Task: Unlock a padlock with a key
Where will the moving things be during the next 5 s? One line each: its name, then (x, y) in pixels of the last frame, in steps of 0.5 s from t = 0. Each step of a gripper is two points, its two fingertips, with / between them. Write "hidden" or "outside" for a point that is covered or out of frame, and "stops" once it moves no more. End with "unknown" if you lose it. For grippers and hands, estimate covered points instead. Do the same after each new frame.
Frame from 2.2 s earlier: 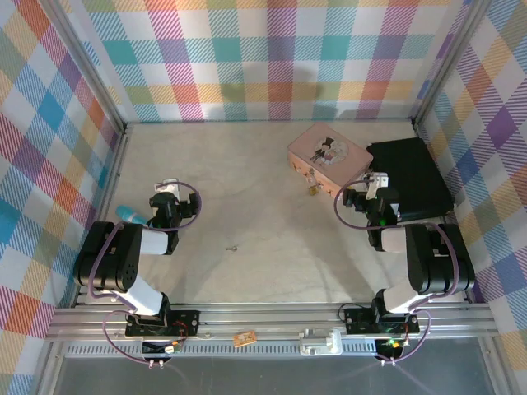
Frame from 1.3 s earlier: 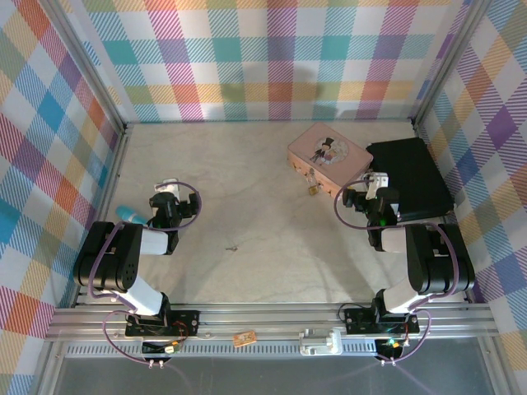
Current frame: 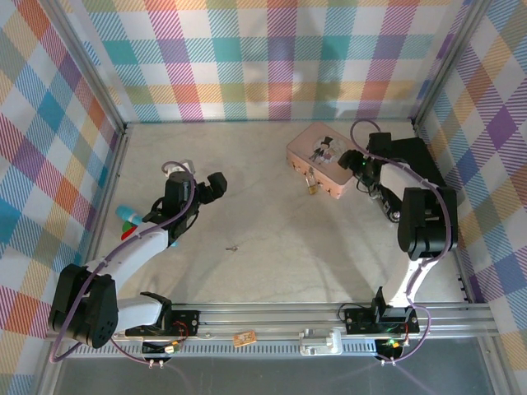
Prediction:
pink tin case: (328, 160) (291, 159) (257, 161) stops
brass padlock: (311, 185) (288, 187) (267, 191) (267, 191) (267, 191) (267, 191) (267, 191) (267, 191) (267, 191) hidden hidden
robot's left gripper: (192, 183)/(217, 174) (199, 193)/(223, 184) (194, 194)/(218, 185) (179, 197)/(202, 182) (165, 206)/(184, 185) (159, 207)/(179, 187) (164, 206)/(184, 186) (188, 206)/(203, 188) (230, 212)/(238, 190) (254, 209)/(255, 190) (257, 200)/(257, 192)
robot's right gripper: (346, 162)/(362, 172) (312, 154)/(325, 157) (282, 148)/(299, 147) (257, 199)/(272, 191) (232, 242)/(243, 234) (229, 246)/(237, 240) (236, 244)/(236, 243) (257, 225)/(257, 225) (267, 203)/(267, 203) (254, 200)/(254, 200) (254, 203)/(255, 203)

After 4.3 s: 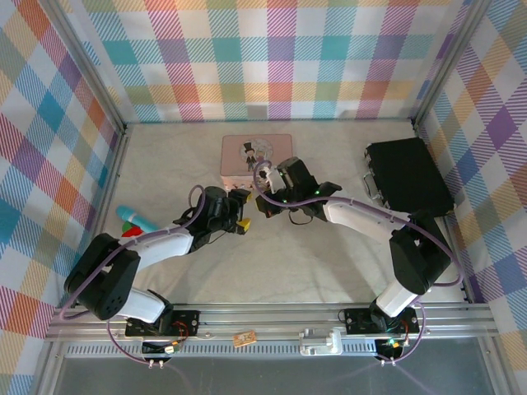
robot's left gripper: (248, 213)/(250, 192) (258, 203)/(257, 190) (257, 200)/(257, 192) (257, 195)/(257, 194) (257, 175)/(257, 175) (259, 172)/(259, 172) (258, 173)/(261, 169) (241, 179)/(250, 169) (248, 185)/(256, 174) (261, 190)/(268, 180) (264, 184)/(268, 179)
robot's right gripper: (258, 200)/(259, 200) (253, 201)/(254, 201) (257, 201)/(257, 201) (258, 199)/(261, 197) (263, 198)/(271, 196) (257, 194)/(261, 193) (258, 193)/(258, 193) (269, 197)/(269, 196) (275, 193)/(275, 193) (274, 192)/(274, 191) (270, 192)/(271, 192)

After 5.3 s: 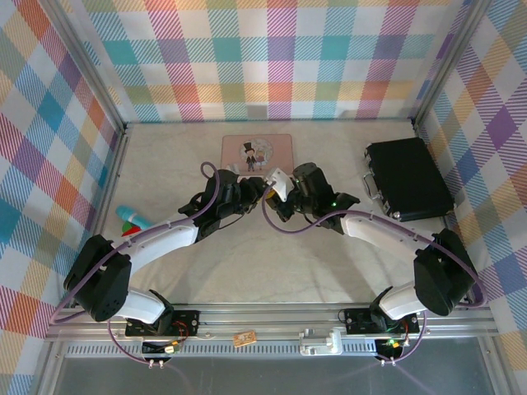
small metal key: hidden hidden hidden (267, 185) (264, 183) (267, 186) (273, 187) (270, 183) (269, 181) (269, 181) (280, 189)
robot's left gripper: (263, 184)/(266, 180) (263, 183)/(263, 183) (261, 172)/(261, 172) (264, 168)/(264, 168) (264, 166)/(264, 166) (251, 166)/(264, 162) (254, 174)/(262, 166) (266, 170)/(269, 166) (269, 166)/(269, 166) (268, 166)/(268, 166) (251, 168)/(260, 159)
robot's right gripper: (269, 194)/(269, 193) (269, 194)/(269, 194) (281, 175)/(289, 169) (270, 184)/(275, 181) (267, 182)/(268, 181) (270, 184)/(270, 184) (279, 184)/(279, 184) (275, 182)/(276, 182) (273, 178)/(275, 178) (275, 178)/(275, 178) (279, 186)/(280, 186)

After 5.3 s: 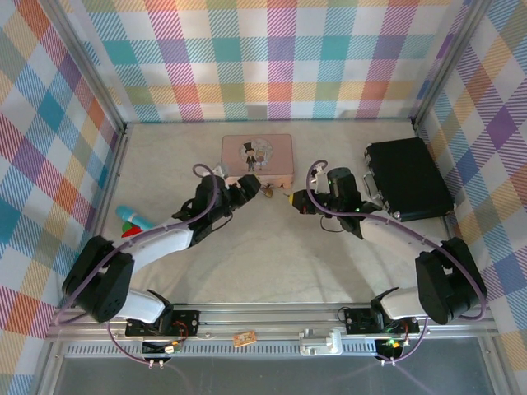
pink tin case: (257, 161) (257, 161) (258, 160) (260, 157) (262, 161) (268, 158) (271, 161) (273, 165) stops
brass padlock: (267, 191) hidden hidden hidden hidden (280, 184) (279, 186) (278, 189) stops
small metal key: (288, 196) (297, 199) (299, 202) (302, 200) (303, 204) (297, 200) (293, 198) (289, 196) stops
robot's left gripper: (243, 185)/(257, 176) (255, 198)/(271, 192) (262, 188)/(275, 183) (271, 181)/(274, 180) (275, 188)/(277, 187) (282, 185)/(283, 183) (281, 184)/(282, 183) (280, 187)/(280, 186) stops
robot's right gripper: (294, 195)/(294, 195) (305, 198)/(305, 198) (305, 202)/(305, 202) (307, 200)/(308, 200) (309, 206)/(309, 206) (302, 201)/(302, 201) (296, 199)/(297, 200) (293, 198)/(293, 198) (291, 195)/(291, 195) (292, 200)/(292, 200) (293, 202)/(293, 202)

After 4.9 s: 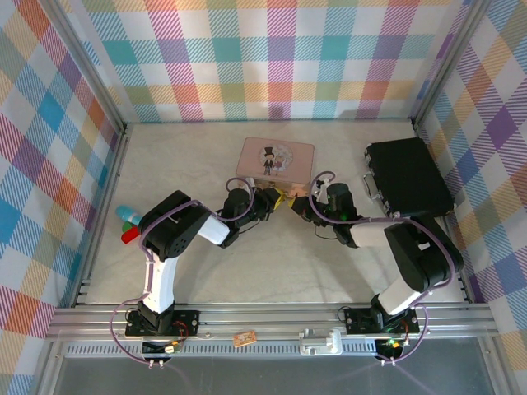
brass padlock: (278, 191) (278, 191) (278, 190) (278, 190) (278, 190) (276, 191) (273, 193) (273, 193) (273, 191) (274, 182) (274, 173)
small metal key: (289, 199) (289, 201) (288, 200) (288, 198) (290, 197) (288, 199) (285, 202) (282, 201) (282, 199) (282, 190) (282, 180)
robot's left gripper: (281, 190)/(282, 189) (282, 189)/(282, 188) (282, 190)/(282, 188) (281, 189)/(281, 188) (282, 189)/(282, 188) (279, 193)/(279, 192) (276, 194)/(277, 193) (277, 193)/(277, 192) (278, 193)/(279, 192) (279, 191)/(280, 190) (278, 172)/(279, 171)
robot's right gripper: (293, 201)/(293, 201) (294, 204)/(295, 204) (292, 202)/(292, 202) (291, 200)/(291, 200) (295, 197)/(295, 197) (291, 200)/(291, 200) (290, 202)/(290, 202) (287, 203)/(287, 204) (287, 201)/(287, 201) (286, 199)/(286, 199) (286, 179)/(286, 179)

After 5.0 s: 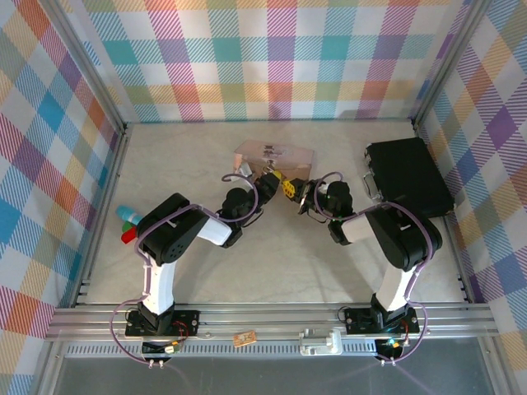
pink tin case: (273, 164) (270, 163) (274, 164) (278, 165) (283, 165) (275, 169) (279, 175) (282, 176) (282, 175) (280, 166) (282, 163)
brass padlock: (274, 173) (275, 172) (276, 179) (278, 180) (281, 180) (276, 189) (275, 195) hidden (281, 205) (281, 201) (284, 197)
small metal key: (282, 180) (283, 179) (283, 184) (286, 186) (289, 187) (285, 197) (287, 204) (288, 210) (289, 212) (287, 209) (287, 207)
robot's left gripper: (278, 172)/(278, 171) (276, 170)/(277, 169) (278, 177)/(278, 176) (279, 180)/(280, 179) (281, 176)/(282, 175) (276, 186)/(277, 185) (276, 198)/(277, 196) (271, 205)/(281, 197) (245, 197)/(257, 187) (255, 205)/(268, 197) (274, 193)/(287, 187)
robot's right gripper: (286, 179)/(286, 179) (286, 176)/(286, 176) (286, 181)/(286, 185) (288, 186)/(288, 186) (291, 182)/(291, 182) (287, 185)/(286, 195) (293, 186)/(298, 195) (301, 197)/(313, 201) (285, 205)/(301, 208) (287, 185)/(306, 185) (297, 184)/(315, 183)

